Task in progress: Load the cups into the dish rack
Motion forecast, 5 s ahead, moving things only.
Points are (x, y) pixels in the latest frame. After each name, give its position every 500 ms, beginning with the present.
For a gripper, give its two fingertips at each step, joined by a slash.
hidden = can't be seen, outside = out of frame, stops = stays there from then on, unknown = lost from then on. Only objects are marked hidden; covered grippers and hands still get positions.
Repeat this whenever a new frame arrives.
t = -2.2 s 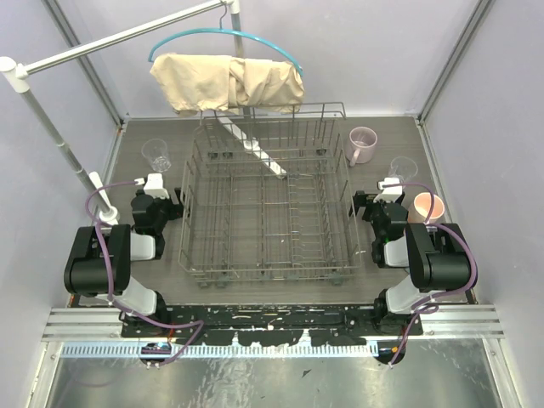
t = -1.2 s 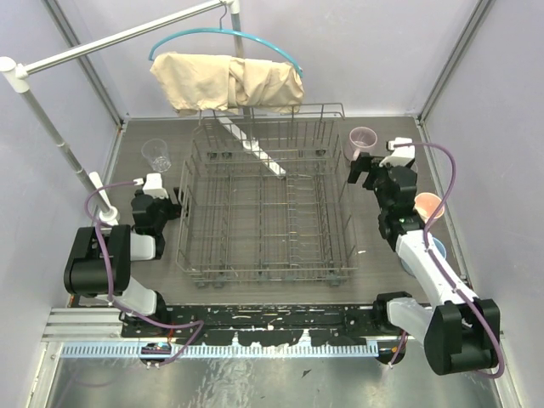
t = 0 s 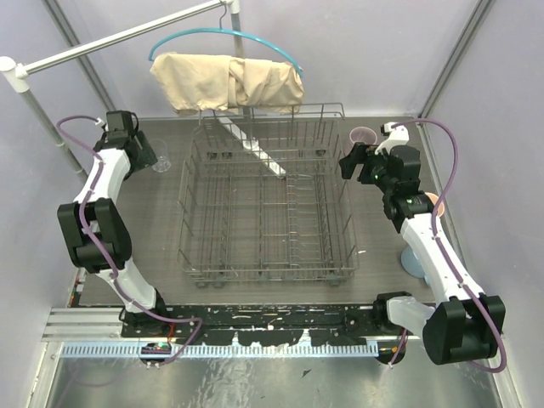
clear plastic cup: (156, 155) (156, 155) (156, 156) (157, 158) (153, 150) (172, 145) (204, 142) (248, 142) (259, 141) stops
robot's left gripper: (126, 175)/(149, 163) (130, 164)/(149, 152) (140, 161)/(149, 154) (146, 159)/(146, 159) (138, 147)/(138, 147) (147, 154)/(147, 154) (195, 149)/(195, 149) (241, 151)/(241, 151) (251, 148)/(251, 148) (253, 147)/(253, 147) (250, 156)/(251, 146)
robot's right gripper: (341, 161)/(368, 162) (340, 162)/(367, 164) (341, 158)/(368, 160) (342, 158)/(368, 160) (336, 154)/(361, 159) (320, 157)/(342, 162) (301, 151)/(310, 158) (285, 144)/(280, 154) (277, 138)/(270, 149) (274, 138)/(269, 147) (272, 138)/(269, 147)

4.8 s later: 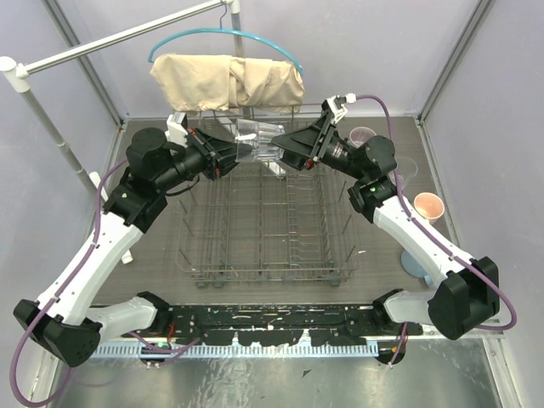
clear plastic cup: (259, 141) (263, 142) (285, 143) (317, 156) (327, 174) (328, 180) (327, 180) (324, 182) (321, 185) stops
robot's left gripper: (252, 150)/(252, 148) (237, 166)/(240, 149) (188, 184)/(204, 167) (190, 202)/(212, 187) (194, 209)/(215, 193) (197, 206)/(216, 190) (186, 186)/(205, 171) (179, 185)/(198, 170) (174, 189)/(193, 173) stops
robot's right gripper: (273, 139)/(269, 147) (271, 142)/(272, 150) (289, 136)/(304, 142) (319, 152)/(343, 154) (324, 166)/(349, 166) (321, 172)/(345, 171) (317, 173)/(341, 172) (314, 177)/(337, 176) (313, 184)/(335, 182) (310, 185)/(335, 183) (312, 178)/(343, 176)

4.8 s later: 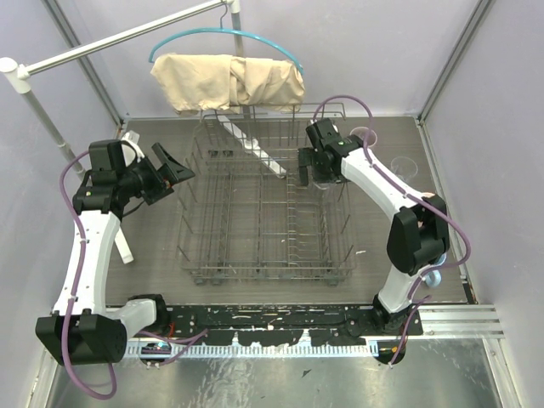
clear plastic cup: (401, 173) (401, 173) (401, 173) (400, 173) (401, 170) (404, 165) (393, 139) (331, 131) (291, 130) (279, 130) (276, 132)
robot's left gripper: (173, 189)/(192, 174) (179, 190)/(197, 175) (201, 190)/(217, 179) (228, 191)/(246, 182) (232, 187)/(250, 177) (234, 187)/(252, 177) (254, 171)/(263, 155) (268, 151)/(270, 129) (271, 144)/(272, 120) (272, 142)/(270, 116) (265, 141)/(263, 117)
robot's right gripper: (309, 183)/(338, 181) (325, 157)/(358, 157) (391, 147)/(420, 156) (384, 164)/(406, 169) (390, 167)/(401, 170) (391, 167)/(392, 167) (393, 121)/(394, 122) (336, 122)/(336, 123) (296, 121)/(297, 121) (284, 121)/(285, 121) (283, 123)/(284, 124)

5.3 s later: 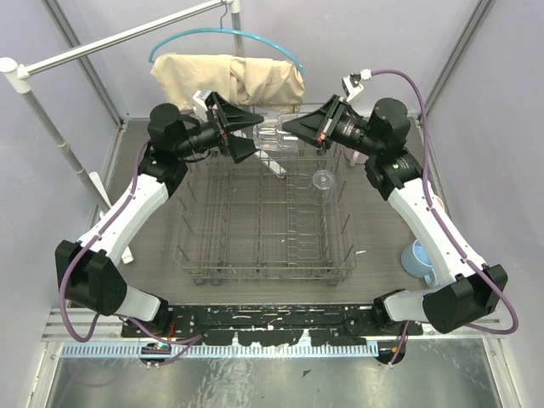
clear plastic cup: (276, 133) (276, 132) (280, 145) (299, 173) (315, 192) (322, 199) (324, 201) (326, 203) (325, 206) (323, 209) (322, 211)
robot's left gripper: (265, 144)/(264, 119) (265, 140)/(264, 122) (265, 151)/(267, 134) (284, 166)/(299, 161) (306, 190)/(325, 195) (307, 187)/(326, 195) (307, 190)/(326, 198) (311, 194)/(330, 202) (311, 197)/(330, 207) (313, 201)/(331, 212) (313, 202)/(330, 213)
robot's right gripper: (283, 126)/(284, 126) (282, 123)/(283, 124) (299, 119)/(307, 132) (358, 123)/(377, 138) (361, 146)/(386, 159) (364, 148)/(390, 162) (362, 158)/(387, 172) (360, 164)/(384, 178) (357, 169)/(380, 183) stops

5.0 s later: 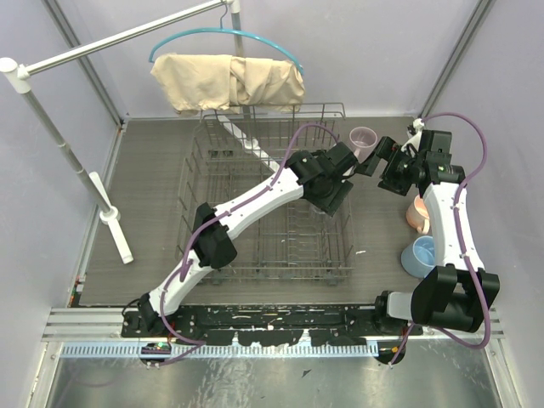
pink mug: (360, 145) (360, 145) (360, 145) (360, 145) (360, 145) (357, 142) (355, 139) (349, 138) (375, 141) (369, 122) (356, 105)
robot's left gripper: (313, 202)/(330, 213) (315, 196)/(338, 211) (303, 177)/(330, 188) (252, 162)/(273, 156) (254, 157)/(271, 147) (238, 147)/(255, 139) (237, 144)/(253, 137) (237, 152)/(253, 145) (243, 156)/(256, 146) (250, 162)/(259, 150) (272, 164)/(278, 153)
robot's right gripper: (357, 170)/(379, 184) (357, 170)/(380, 184) (362, 166)/(386, 180) (365, 148)/(383, 165) (364, 140)/(377, 155) (361, 139)/(369, 148) (363, 146)/(364, 148) (357, 146)/(358, 148) (382, 152)/(383, 154) (394, 128)/(394, 130) (365, 115)/(365, 118)

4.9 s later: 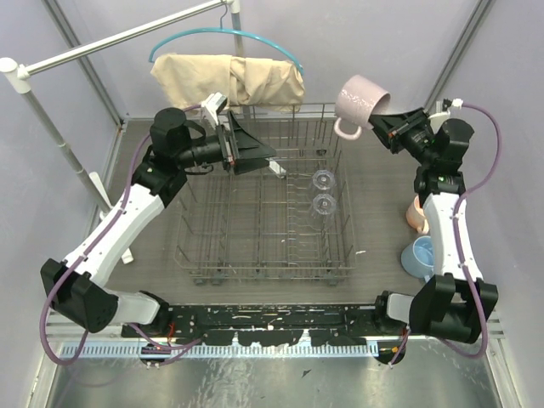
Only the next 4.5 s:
pink mug: (361, 105) (320, 111) (301, 114) (290, 113) (291, 111) (287, 111) (285, 115) (284, 121) (273, 136) (263, 139)
robot's left gripper: (269, 164)/(276, 152) (286, 156)/(290, 145) (292, 151)/(296, 141) (297, 147)/(301, 137) (295, 143)/(298, 133) (292, 144)/(295, 136) (291, 141)/(292, 139) (287, 149)/(289, 147) (272, 164)/(275, 163) (262, 165)/(266, 164)
robot's right gripper: (369, 116)/(369, 119) (325, 121)/(325, 123) (306, 123)/(305, 126) (293, 127)/(293, 129) (293, 125)/(292, 127) (290, 127)/(290, 129) (288, 126)/(287, 128) (285, 132)/(286, 138) (302, 134)/(305, 145) (307, 136)/(315, 151)

